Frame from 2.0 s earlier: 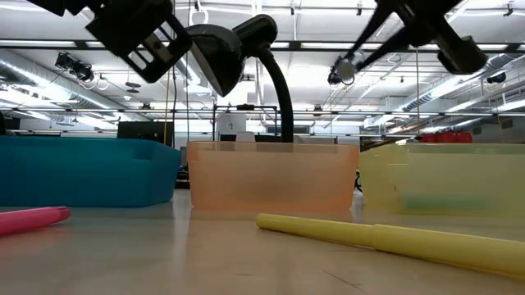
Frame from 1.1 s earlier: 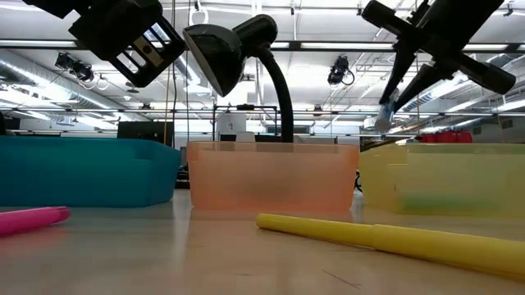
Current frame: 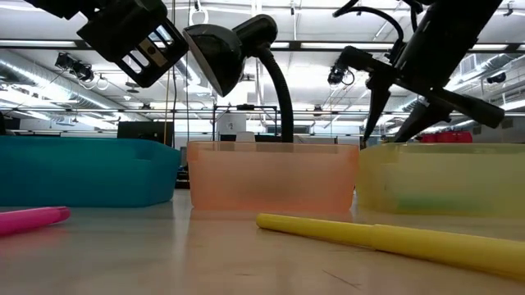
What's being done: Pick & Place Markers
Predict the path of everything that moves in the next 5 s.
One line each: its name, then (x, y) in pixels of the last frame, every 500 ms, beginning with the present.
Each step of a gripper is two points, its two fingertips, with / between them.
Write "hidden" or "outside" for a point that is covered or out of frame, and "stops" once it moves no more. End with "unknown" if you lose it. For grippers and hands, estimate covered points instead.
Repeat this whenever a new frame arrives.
robot's left gripper: (127, 4)/outside (128, 1)/outside (147, 7)/outside (147, 3)/outside (145, 1)/outside (144, 2)/outside (186, 31)/outside (204, 43)/outside (218, 53)/outside (199, 57)/outside (166, 46)/outside
robot's right gripper: (363, 138)/(383, 148) (372, 108)/(398, 123) (339, 112)/(363, 126) (345, 136)/(371, 148) (384, 139)/(416, 150) (353, 78)/(372, 93) outside/(351, 30) (399, 13)/(384, 51) outside outside outside

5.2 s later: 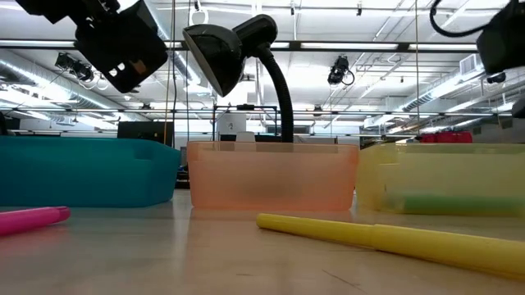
robot's left gripper: (159, 45)/outside (143, 38)/outside (143, 39)/outside (144, 39)/outside (144, 39)/outside (144, 39)/outside (144, 39)/outside (144, 39)/outside (140, 41)/outside stops
robot's right gripper: outside outside outside outside outside outside outside (426, 88)/(426, 88) (432, 86)/(431, 86) (434, 43)/(420, 63) (460, 32)/(472, 54)

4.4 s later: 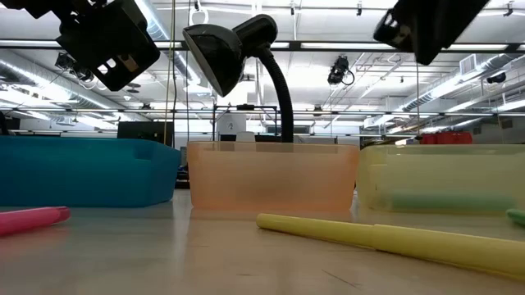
light green marker: (518, 217) (518, 217) (518, 217) (518, 217) (518, 217) (513, 217) (511, 213) (514, 205) (494, 154) (473, 131) (405, 100)
robot's left gripper: (140, 40)/outside (140, 40)/outside (135, 18)/outside outside outside outside outside outside outside outside outside
robot's right gripper: (439, 48)/(422, 62) (446, 30)/(455, 54) (513, 61)/outside (518, 111)/outside (493, 189)/outside (492, 226)/outside (523, 233)/outside outside (493, 158)/(496, 159) (467, 139)/(465, 142) (398, 73)/(396, 77)

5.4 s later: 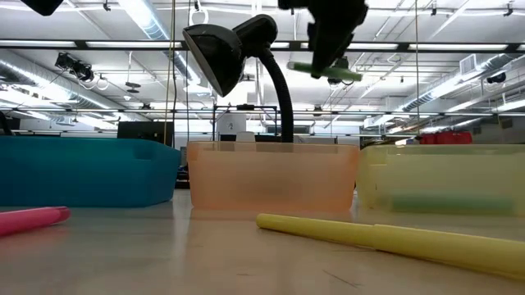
light green marker: (325, 71) (311, 105) (298, 139) (287, 170) (284, 190) stops
robot's right gripper: (321, 67)/(320, 70) (292, 92)/(292, 94) (281, 142)/(282, 143) (284, 162)/(284, 163) (285, 162)/(283, 163) (305, 122)/(305, 125) (381, 52)/(379, 62) outside/(479, 16) outside outside outside

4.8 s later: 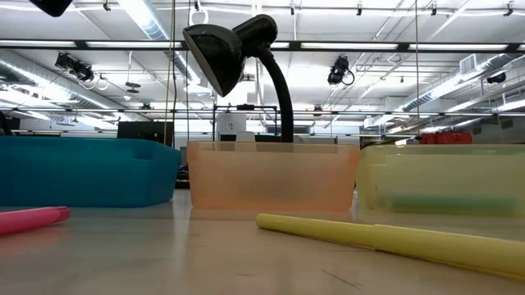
teal marker: hidden hidden hidden hidden hidden hidden hidden hidden hidden (289, 93) (288, 122)
robot's right gripper: outside outside outside outside outside outside outside outside (338, 35)/(337, 37) (291, 84)/(291, 85) (288, 117)/(288, 117)

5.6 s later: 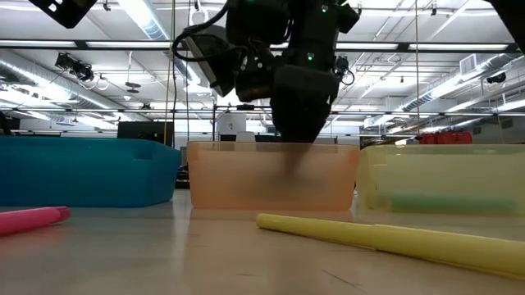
teal marker: (288, 180) (288, 185) (289, 193) stops
robot's left gripper: outside outside outside outside outside outside outside (66, 7)/outside (76, 63)/(8, 26) (72, 75)/(9, 43) (72, 74)/(9, 41)
robot's right gripper: (286, 171)/(286, 171) (287, 172)/(287, 172) (293, 171)/(293, 172) (308, 134)/(307, 138) (330, 112)/(327, 119) (479, 101)/(447, 109) outside outside outside outside outside

